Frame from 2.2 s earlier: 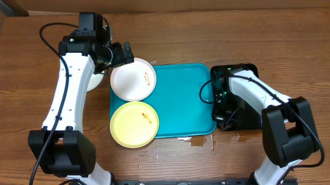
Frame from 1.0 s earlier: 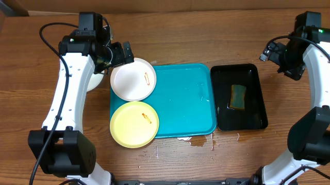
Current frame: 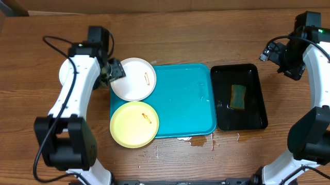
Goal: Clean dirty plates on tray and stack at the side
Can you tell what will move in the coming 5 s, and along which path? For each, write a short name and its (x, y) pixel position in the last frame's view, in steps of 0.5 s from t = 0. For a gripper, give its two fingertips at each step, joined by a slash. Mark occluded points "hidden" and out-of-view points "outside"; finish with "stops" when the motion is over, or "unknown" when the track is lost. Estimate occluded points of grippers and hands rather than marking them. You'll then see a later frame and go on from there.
pale pink plate: (133, 79) (133, 79) (133, 79) (139, 79) (156, 79) (166, 79) (166, 79) (165, 79) (165, 79) (166, 80) (168, 82)
robot's left gripper: (102, 84)/(120, 76) (110, 104)/(128, 97) (109, 87)/(123, 82) (118, 87)/(123, 85) (138, 86)/(145, 84) (139, 85)/(146, 84) (140, 84)/(144, 84) (142, 83)/(142, 83) (141, 84)/(143, 83) (143, 84)/(143, 84) (145, 84)/(145, 84)
robot's right gripper: (262, 60)/(284, 74) (262, 60)/(284, 74) (262, 60)/(284, 74) (262, 60)/(284, 74) (262, 60)/(284, 74) (262, 60)/(284, 74) (262, 60)/(284, 74) (256, 66)/(275, 79) (243, 85)/(259, 92) (233, 89)/(249, 95) (230, 96)/(245, 100)

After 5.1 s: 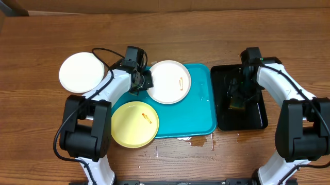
pale pink plate: (169, 82) (172, 86) (172, 86) (174, 86) (176, 89) stops
green and yellow sponge: (238, 97) (237, 99) (239, 93) (240, 92) (241, 93) (244, 91) (237, 89) (208, 83) (191, 81) (192, 84) (192, 89)
robot's left gripper: (147, 85)/(147, 84) (151, 87)/(151, 87) (150, 86)/(154, 85) (153, 85)/(153, 85) (154, 88)/(160, 88) (156, 86)/(156, 86) stops
robot's right gripper: (231, 97)/(244, 102) (232, 99)/(242, 102) (240, 92)/(240, 92) (242, 91)/(242, 91) (243, 93)/(243, 93) (245, 91)/(245, 91) (243, 91)/(243, 91) (206, 78)/(206, 78) (195, 77)/(195, 77) (196, 84)/(196, 83) (193, 92)/(193, 92)

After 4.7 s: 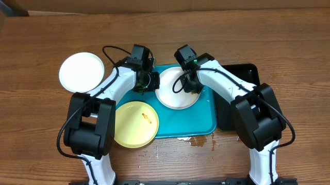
green and yellow sponge: (192, 85) (191, 91) (184, 89) (204, 68) (236, 83) (237, 86) (237, 89) stops
robot's left gripper: (156, 86)/(157, 86) (156, 86)/(156, 86) (156, 86)/(156, 86) (156, 86)/(156, 86) (155, 86)/(157, 86) (154, 86)/(158, 86) (153, 86)/(158, 86) (156, 84)/(156, 84) (151, 82)/(158, 81) (154, 89)/(161, 89) (155, 89)/(159, 89)
robot's right gripper: (195, 86)/(195, 86) (191, 93)/(191, 93) (185, 90)/(185, 90) (209, 70)/(209, 70) (238, 86)/(238, 86) (234, 93)/(245, 96) (271, 63)/(294, 77) (299, 65)/(320, 83) (302, 62)/(322, 80) stops

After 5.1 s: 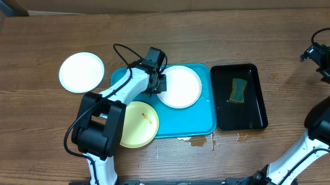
pale pink plate: (179, 87) (177, 83) (178, 67) (204, 68) (233, 73) (244, 78) (206, 67) (169, 57) (116, 53) (74, 61) (80, 71)
robot's left gripper: (157, 88)/(158, 88) (155, 81)/(155, 81) (156, 63)/(156, 63) (181, 62)/(182, 62) (216, 62)/(216, 62) (238, 66)/(238, 66) (235, 64)/(235, 64) (183, 51)/(183, 51) (83, 61)/(83, 61) (56, 74)/(56, 74) (58, 84)/(70, 71)

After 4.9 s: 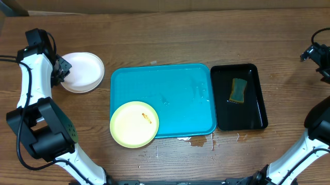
yellow plate: (134, 124) (134, 124) (134, 124) (134, 124) (134, 124) (134, 124) (134, 124) (141, 127) (147, 110) (165, 89) (177, 87)
robot's left gripper: (60, 80)/(64, 76) (83, 97)/(99, 82) (100, 101)/(118, 92) (110, 127)/(131, 122) (111, 149)/(129, 142) (114, 142)/(125, 136) (117, 147)/(124, 142) (120, 147)/(124, 145) (127, 125)/(127, 125) (143, 97)/(143, 97) (146, 96)/(160, 90)

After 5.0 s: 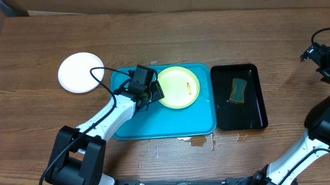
robot's left gripper: (146, 96)/(160, 90) (141, 72)/(157, 70) (147, 84)/(162, 83) (151, 91)/(161, 90) (157, 87)/(157, 87) (157, 87)/(157, 87) (154, 89)/(162, 88) stops
robot's right gripper: (302, 62)/(322, 80) (302, 61)/(322, 80) (302, 62)/(322, 80) (302, 62)/(322, 80) (302, 62)/(322, 80) (294, 67)/(306, 79) (254, 72)/(269, 81) (228, 87)/(245, 91) (231, 98)/(248, 101) (234, 102)/(244, 104) (228, 92)/(246, 94)

